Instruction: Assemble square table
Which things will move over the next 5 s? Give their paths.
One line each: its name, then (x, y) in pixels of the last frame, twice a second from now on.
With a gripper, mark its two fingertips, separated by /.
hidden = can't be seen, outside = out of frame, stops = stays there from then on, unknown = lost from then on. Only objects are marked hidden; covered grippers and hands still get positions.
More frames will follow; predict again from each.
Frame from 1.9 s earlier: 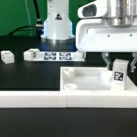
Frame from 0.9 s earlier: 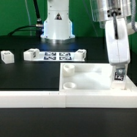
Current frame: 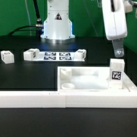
gripper: (119, 50)/(120, 56) (119, 49)/(120, 56) (113, 40)/(119, 44) (105, 39)/(121, 41) (97, 41)/(117, 40) (91, 44)/(111, 43) (82, 44)/(100, 44) (78, 45)/(97, 46) (70, 46)/(88, 46) (73, 50)/(89, 50) (73, 54)/(89, 54)

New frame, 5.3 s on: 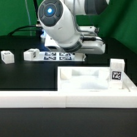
white tagged table leg: (80, 55) (79, 52) (77, 41) (74, 41) (71, 35) (65, 29) (57, 29) (61, 33) (80, 43) (77, 51) (75, 59)
gripper: (76, 54)/(85, 54) (77, 54)/(84, 54) (73, 40)/(81, 40) (72, 34)/(80, 33) (61, 27)/(71, 24) (60, 24)/(71, 23) (51, 20)/(64, 20) (48, 23)/(60, 24) (71, 33)/(84, 32) (61, 37)/(74, 37) (64, 49)/(77, 49)

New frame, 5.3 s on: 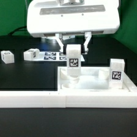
white tagged table leg: (74, 63) (71, 65) (67, 69) (69, 72) (70, 73) stops
gripper: (66, 53)/(79, 53) (65, 55)/(78, 55) (60, 60)/(73, 60) (64, 64)/(76, 64) (57, 64)/(83, 65) (56, 64)/(84, 65) (58, 63)/(86, 61) (59, 68)/(87, 65) (66, 67)/(80, 67) (65, 67)/(74, 69) (71, 68)/(71, 72)

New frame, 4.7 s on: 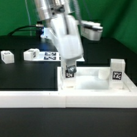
white tagged table leg: (69, 73) (70, 74) (70, 74) (70, 74) (70, 74) (71, 74) stops
gripper: (67, 67)/(71, 70) (71, 67)/(72, 73) (65, 66)/(82, 71) (57, 67)/(85, 68) (65, 68)/(77, 69) (67, 67)/(73, 71) (68, 67)/(70, 72) (62, 66)/(82, 70) (57, 69)/(85, 69) (61, 70)/(79, 70) (63, 69)/(73, 71)

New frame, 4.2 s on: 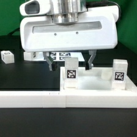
gripper: (56, 70)/(85, 69) (63, 70)/(75, 71) (64, 69)/(68, 72) (66, 69)/(65, 73) (68, 67)/(78, 73) (59, 69)/(82, 72) (59, 71)/(78, 72) (63, 71)/(73, 72) (65, 71)/(68, 74) (69, 70)/(66, 74) (68, 69)/(74, 75)

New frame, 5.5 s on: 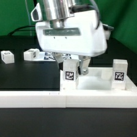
gripper: (63, 70)/(82, 73) (64, 70)/(79, 71) (68, 70)/(76, 72) (73, 69)/(71, 74) (73, 69)/(70, 74) (82, 60)/(75, 68) (90, 49)/(85, 56) (94, 49)/(90, 57) (99, 46)/(98, 54) (95, 48)/(97, 57) (88, 53)/(93, 63)

